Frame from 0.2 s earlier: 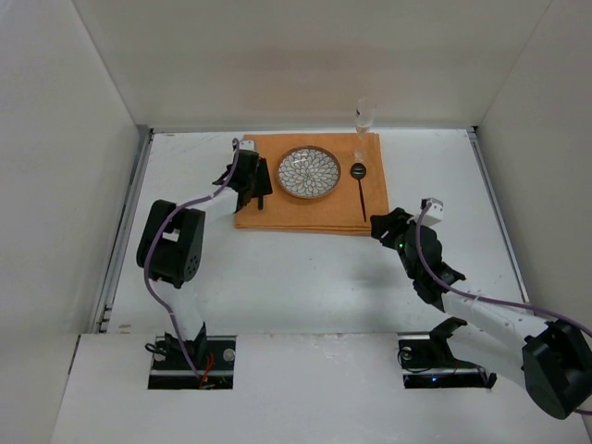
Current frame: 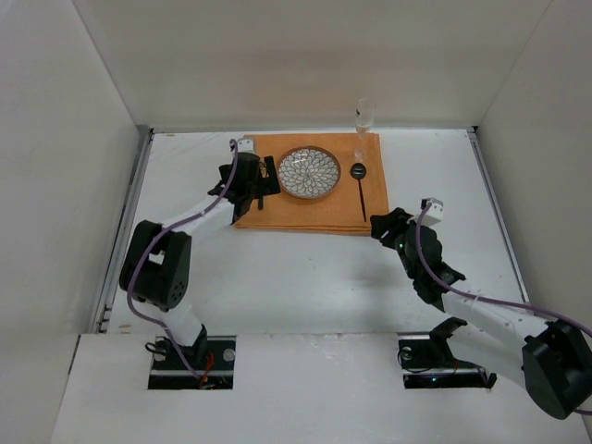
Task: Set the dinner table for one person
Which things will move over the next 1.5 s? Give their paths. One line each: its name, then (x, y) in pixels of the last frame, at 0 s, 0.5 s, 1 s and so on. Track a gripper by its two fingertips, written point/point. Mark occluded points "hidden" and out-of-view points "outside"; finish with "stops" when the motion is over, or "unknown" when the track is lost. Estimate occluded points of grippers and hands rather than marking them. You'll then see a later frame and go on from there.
robot's left gripper: (243, 187)/(275, 182) (233, 227)/(265, 218) (240, 251)/(271, 241) (241, 255)/(272, 245)

